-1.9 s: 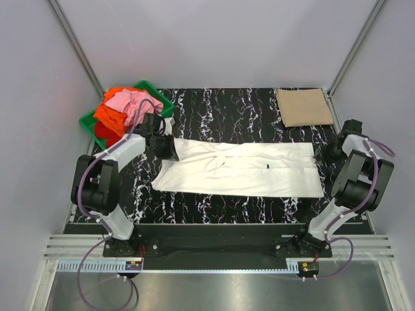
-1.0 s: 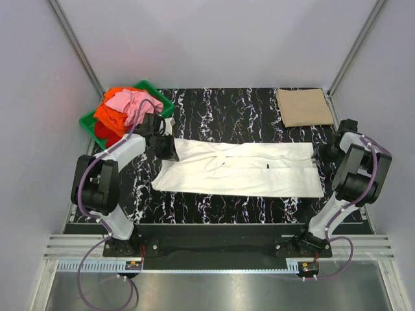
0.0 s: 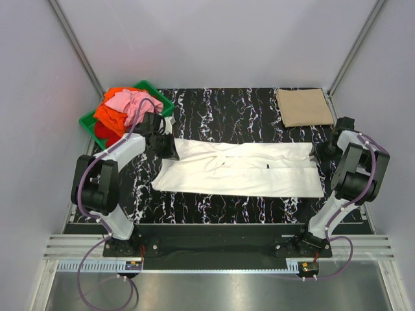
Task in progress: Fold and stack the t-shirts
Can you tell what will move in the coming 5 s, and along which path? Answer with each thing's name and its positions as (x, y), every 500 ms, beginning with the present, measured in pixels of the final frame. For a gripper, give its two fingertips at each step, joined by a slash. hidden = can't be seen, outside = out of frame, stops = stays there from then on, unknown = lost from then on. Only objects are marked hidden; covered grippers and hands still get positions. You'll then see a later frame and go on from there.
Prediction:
robot's left gripper: (179, 159)/(179, 159) (179, 159)/(179, 159) (179, 159)/(179, 159) (179, 159)/(179, 159) (178, 151)/(178, 151) (175, 149)/(175, 149) (175, 149)/(175, 149) (175, 149)/(175, 149) (175, 162)/(175, 162) (173, 168)/(173, 168) (168, 166)/(174, 166)
robot's right gripper: (311, 157)/(312, 160) (313, 155)/(314, 159) (314, 155)/(315, 158) (313, 159)/(313, 161) (315, 159)/(315, 159) (316, 157)/(316, 157) (316, 155)/(316, 155) (316, 153)/(316, 153) (317, 161)/(317, 161) (315, 165)/(315, 165) (317, 156)/(319, 160)

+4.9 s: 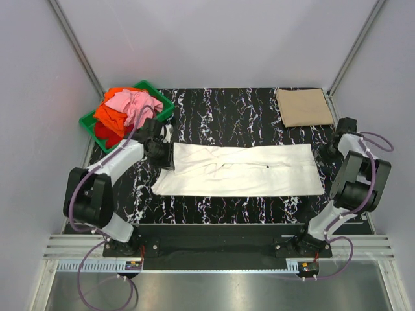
robot's left gripper: (169, 168)/(174, 168) (181, 155)/(186, 155) (178, 175)/(183, 174) (168, 144)/(174, 142) (172, 140)/(176, 140) (167, 144)/(170, 144) (163, 141)/(169, 141) (172, 166)/(178, 165) (168, 162)/(175, 162) (171, 163)/(173, 163) (177, 158)/(177, 158)
robot's right gripper: (316, 160)/(318, 163) (291, 148)/(291, 148) (293, 157)/(293, 157) (273, 139)/(277, 142) (218, 142)/(223, 143) (206, 144)/(211, 145) (203, 148)/(208, 148) (204, 150)/(205, 150) (206, 151)/(206, 151) (206, 150)/(206, 150) (210, 150)/(210, 150)

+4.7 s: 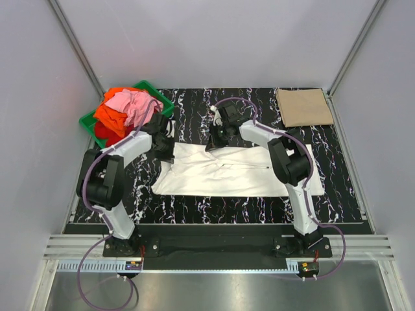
robot's left gripper: (173, 162)/(173, 162) (183, 165)/(183, 165) (192, 179)/(192, 179) (194, 184)/(194, 184) (184, 182)/(184, 182) (178, 175)/(178, 175) (173, 164)/(177, 164) (176, 172)/(186, 172) (179, 180)/(189, 180) (179, 181)/(179, 181) (174, 180)/(180, 180)
robot's right gripper: (207, 150)/(207, 150) (213, 153)/(213, 153) (216, 160)/(216, 160) (216, 159)/(216, 159) (216, 158)/(216, 158) (213, 153)/(213, 153) (218, 157)/(218, 157) (218, 155)/(218, 155) (217, 153)/(217, 153) (218, 152)/(218, 152) (219, 151)/(221, 151)

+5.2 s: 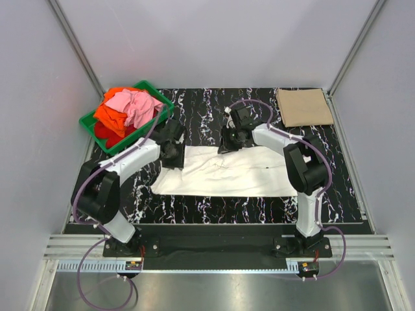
white t-shirt: (239, 172) (239, 172) (239, 172) (239, 172) (241, 172) (247, 170) (253, 162) (256, 157) (256, 157) (256, 154) (257, 144)
robot's left gripper: (174, 168)/(181, 168) (168, 149)/(172, 149) (161, 151)/(166, 150) (177, 140)/(182, 140) (188, 155)/(193, 155) (195, 152)/(199, 152) (212, 125)/(217, 124) (220, 106)/(222, 105) (222, 149)/(222, 149) (222, 147)/(222, 147) (215, 123)/(216, 123)
robot's right gripper: (219, 152)/(222, 152) (217, 155)/(217, 155) (219, 162)/(219, 162) (231, 147)/(231, 147) (273, 158)/(273, 158) (292, 160)/(292, 161) (295, 135)/(297, 138) (290, 132)/(292, 135) (289, 134)/(292, 136) (289, 133)/(291, 135) (290, 128)/(292, 131)

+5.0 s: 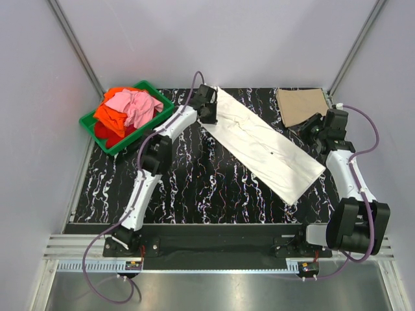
white t-shirt: (257, 144) (257, 144) (257, 144) (244, 157) (241, 160) (240, 160) (239, 157) (238, 155) (238, 155) (229, 158) (228, 159)
robot's left gripper: (215, 123)/(216, 123) (257, 143)/(257, 143) (259, 167)/(259, 167) (229, 180)/(229, 180) (197, 167)/(198, 167) (209, 134)/(210, 134) (210, 130)/(210, 130) (217, 136)/(218, 136) (231, 194)/(233, 195) (190, 204)/(193, 204) (208, 185)/(212, 186)
robot's right gripper: (290, 128)/(292, 131) (295, 134)/(296, 136) (294, 136)/(295, 137) (290, 137)/(292, 138) (277, 147)/(278, 149) (273, 148)/(275, 149) (274, 143)/(276, 144) (276, 146)/(278, 148) (281, 145)/(283, 147) (278, 151)/(280, 153) (256, 172)/(259, 173)

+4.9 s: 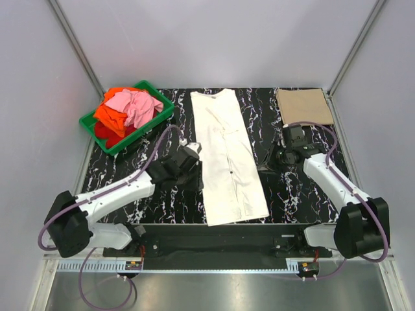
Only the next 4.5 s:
white t-shirt: (228, 159) (228, 159) (213, 159) stops
robot's left gripper: (197, 186)/(202, 187) (208, 201)/(212, 202) (180, 199)/(185, 199) (206, 195)/(210, 195) (212, 213)/(215, 214) (208, 216)/(211, 216) (210, 212)/(213, 212) (212, 211)/(214, 211) (210, 215)/(213, 215) (214, 215)/(214, 215)
robot's right gripper: (259, 169)/(261, 170) (256, 176)/(260, 178) stops

